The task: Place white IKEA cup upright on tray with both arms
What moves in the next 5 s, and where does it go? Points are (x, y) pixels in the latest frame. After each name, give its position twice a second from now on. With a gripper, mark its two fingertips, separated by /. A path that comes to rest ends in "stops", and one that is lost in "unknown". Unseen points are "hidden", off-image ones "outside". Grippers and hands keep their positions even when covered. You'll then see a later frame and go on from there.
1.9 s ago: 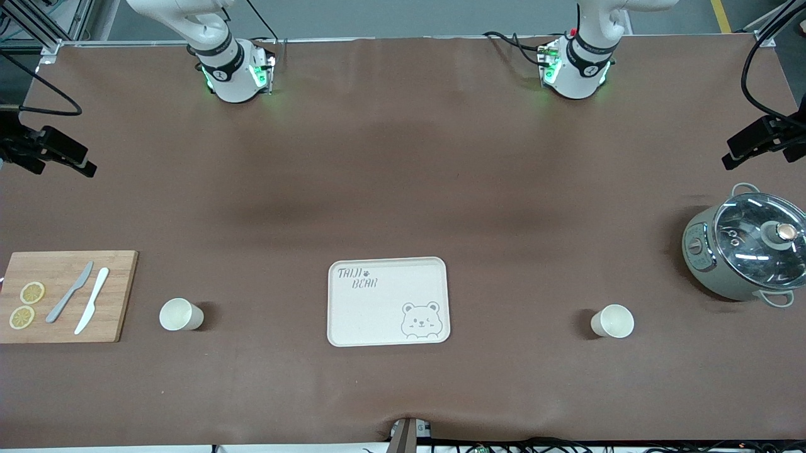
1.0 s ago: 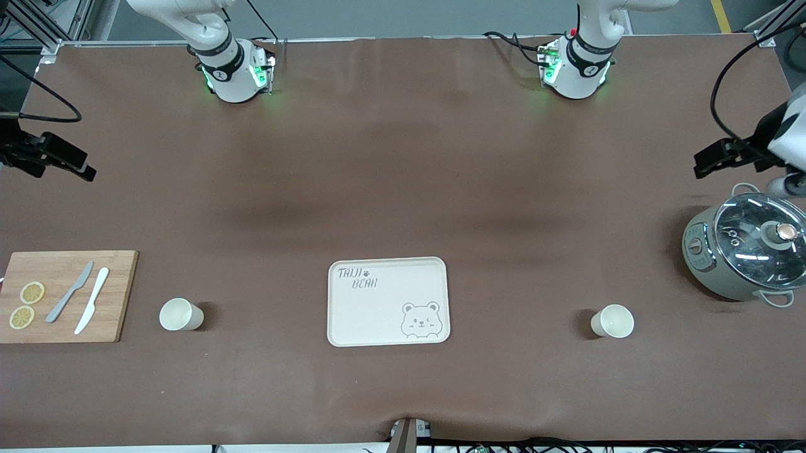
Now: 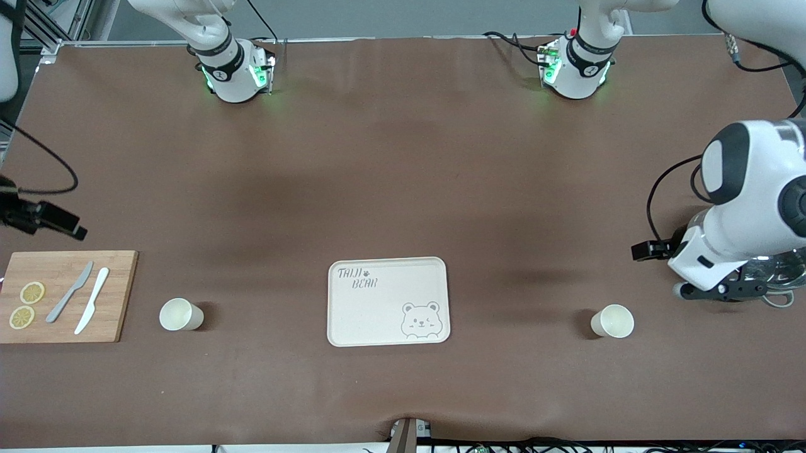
white cup: (612, 321) (612, 321) (612, 321) (612, 321) (612, 321) (612, 321) (612, 321) (612, 329) (614, 338) (601, 342) (570, 341)
robot's left gripper: (639, 257)/(685, 253) (628, 289)/(671, 287) (624, 312)/(663, 309) (622, 326)/(658, 320) (616, 329)/(651, 322) (612, 328)/(643, 321) (619, 327)/(630, 324) (624, 327)/(626, 327) (627, 336)/(628, 335) (614, 339)/(615, 338) (580, 336)/(581, 335)
robot's right gripper: (39, 230)/(84, 235) (78, 289)/(117, 293) (113, 314)/(147, 318) (127, 326)/(160, 330) (130, 325)/(164, 328) (141, 316)/(173, 317) (144, 314)/(176, 315) (154, 315)/(179, 316) (164, 318)/(171, 318) stops

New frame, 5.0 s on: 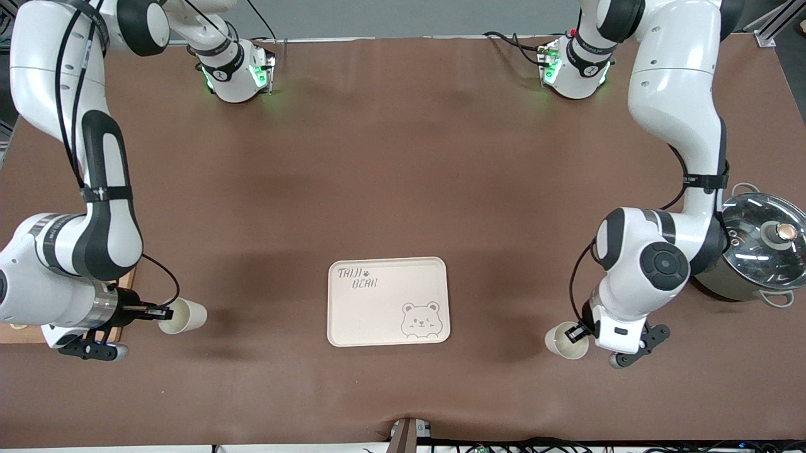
white cup: (183, 316) (226, 313) (269, 309) (299, 306) (314, 305) (330, 306) (334, 307) (338, 307) stops
white cup: (567, 341) (536, 333) (506, 326) (474, 314) (441, 294) (424, 282) stops
robot's left gripper: (577, 335)/(578, 334) (545, 328)/(546, 327) (514, 319)/(515, 318) (482, 307)/(483, 306) (448, 288)/(449, 287) (435, 278)/(437, 277) (434, 276)/(435, 276) (424, 283)/(439, 273) (420, 292)/(450, 273) (456, 296)/(487, 272) (495, 282)/(531, 259)
robot's right gripper: (169, 315)/(170, 315) (218, 309)/(219, 310) (258, 303)/(259, 304) (288, 299)/(289, 299) (304, 300)/(305, 300) (321, 301)/(322, 301) (320, 306)/(321, 307) (322, 307)/(323, 307) (331, 303)/(332, 304) (334, 304)/(335, 305) (330, 303)/(338, 306)

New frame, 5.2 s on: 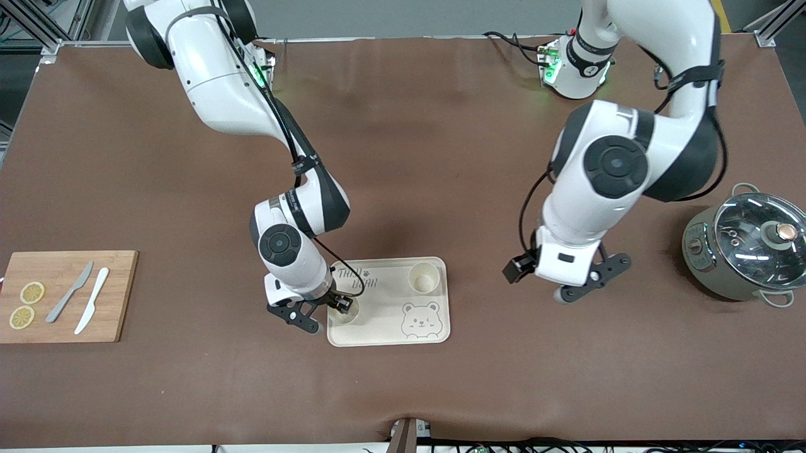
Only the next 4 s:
robot's left gripper: (516, 277)/(553, 256) (565, 265)/(608, 249) (627, 252)/(675, 243) (675, 245)/(726, 241) (691, 245)/(743, 240) stops
robot's right gripper: (325, 301)/(343, 309) (304, 290)/(337, 307) (233, 263)/(272, 279) (147, 221)/(188, 233) (108, 190)/(151, 198) (88, 166)/(134, 173) (84, 196)/(133, 203) (81, 203)/(131, 210) (81, 204)/(131, 210)

